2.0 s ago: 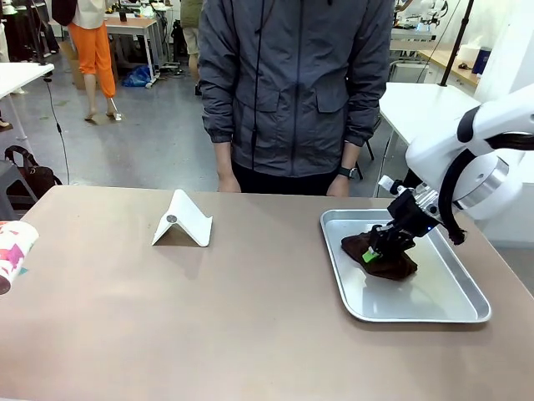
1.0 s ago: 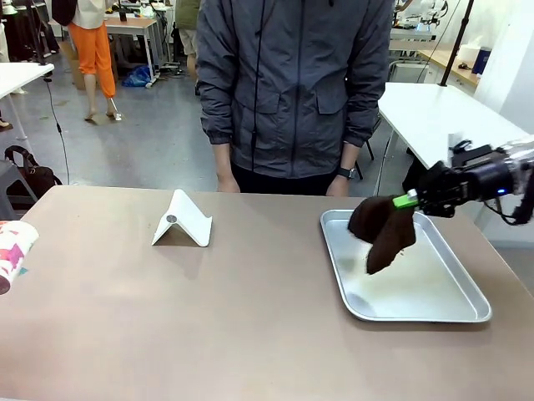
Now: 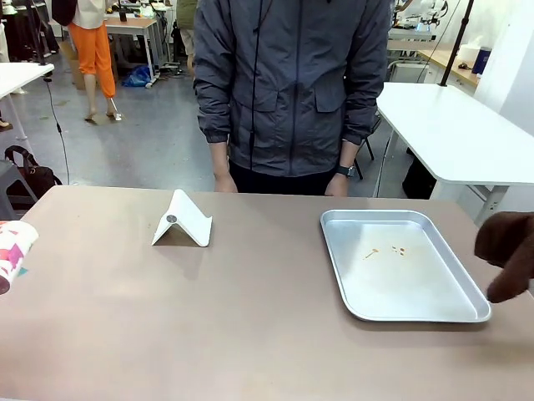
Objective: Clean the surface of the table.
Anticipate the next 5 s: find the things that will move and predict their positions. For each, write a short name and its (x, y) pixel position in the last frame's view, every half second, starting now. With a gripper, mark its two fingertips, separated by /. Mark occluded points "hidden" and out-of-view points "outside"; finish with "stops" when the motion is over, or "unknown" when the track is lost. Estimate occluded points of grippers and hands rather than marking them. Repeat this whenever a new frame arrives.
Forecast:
brown cloth: (511, 250) (511, 252) (507, 253) (455, 228) (427, 226) (426, 239) (423, 240) (411, 245) (401, 248) (375, 255) (373, 260)
robot's right gripper: outside outside outside (463, 204)/(463, 202) (435, 210)/(434, 209) (437, 224)/(436, 223) (434, 226)/(433, 225) (407, 236)/(405, 235) (398, 239)/(396, 239) (365, 252)/(363, 251) (363, 257)/(362, 257)

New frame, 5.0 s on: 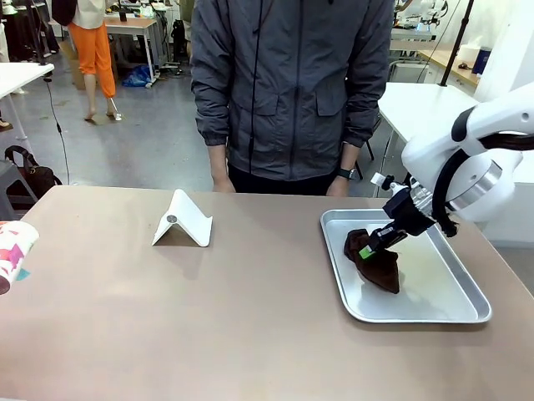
brown cloth: (373, 260) (399, 249) (406, 252) (402, 238) (424, 223) (426, 226) (427, 226) (428, 226) (421, 222) (378, 204) (305, 210)
pink lint roller with black handle: (10, 253) (10, 253) (10, 253) (10, 253) (10, 253) (10, 253) (10, 253) (10, 253) (13, 250) (40, 229) (123, 188)
blue paper scrap: (22, 273) (22, 273) (22, 273) (22, 273) (22, 273) (22, 273) (22, 273) (22, 274) (28, 270) (71, 267) (151, 331)
robot's left gripper: outside outside outside outside outside outside outside outside outside outside (125, 147)/(117, 157)
robot's right gripper: (363, 257)/(362, 257) (389, 245)/(387, 245) (399, 244)/(397, 243) (415, 222)/(415, 220) (442, 201)/(444, 199) (441, 205)/(443, 203) (441, 205)/(443, 203) (441, 205)/(443, 203) (439, 204)/(440, 201) (397, 178)/(398, 175) (282, 167)/(281, 165)

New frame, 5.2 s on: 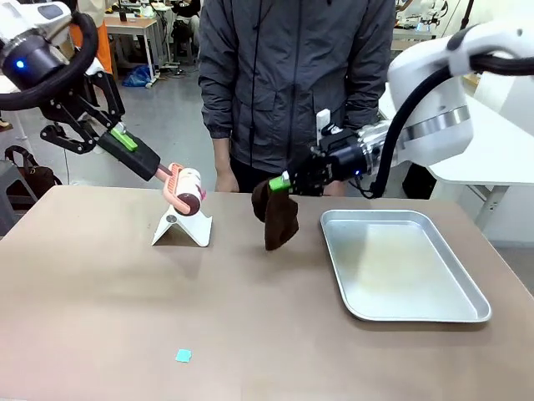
brown cloth: (275, 212) (264, 261) (274, 263) stops
pink lint roller with black handle: (156, 171) (173, 186) (185, 206) (190, 201) (191, 199) (191, 203) (194, 205) (194, 206) (208, 212) (230, 223) (238, 226)
robot's left gripper: (135, 150)/(126, 159) (158, 169)/(149, 175) (177, 189)/(168, 192) (183, 187)/(174, 190) (184, 184)/(175, 187) (185, 190)/(177, 192) (189, 192)/(180, 195) (193, 189)/(164, 196) (193, 189)/(158, 196) (192, 186)/(155, 194) (190, 180)/(151, 190)
robot's right gripper: (272, 188)/(272, 186) (270, 241)/(268, 240) (285, 245)/(284, 244) (283, 246)/(281, 245) (282, 247)/(281, 246) (284, 250)/(282, 249) (284, 250)/(282, 249) (297, 254)/(275, 246) (295, 255)/(275, 247) (300, 254)/(274, 244) (304, 242)/(281, 230)

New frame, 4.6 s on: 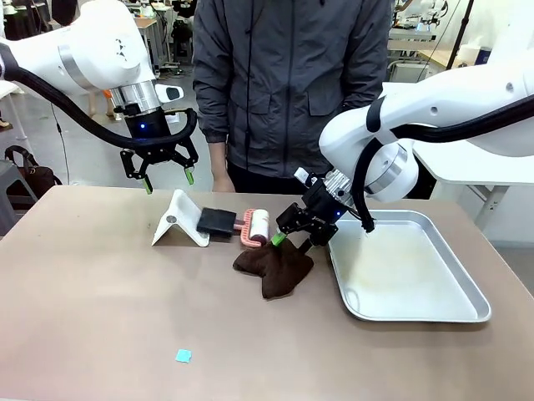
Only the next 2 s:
robot's left gripper: (192, 186)/(155, 194) (185, 178)/(147, 190) (111, 189)/(91, 221) (67, 182)/(81, 217) (70, 180)/(84, 215)
robot's right gripper: (299, 254)/(274, 243) (310, 234)/(288, 222) (367, 239)/(364, 215) (415, 223)/(419, 192) (413, 218)/(417, 187)

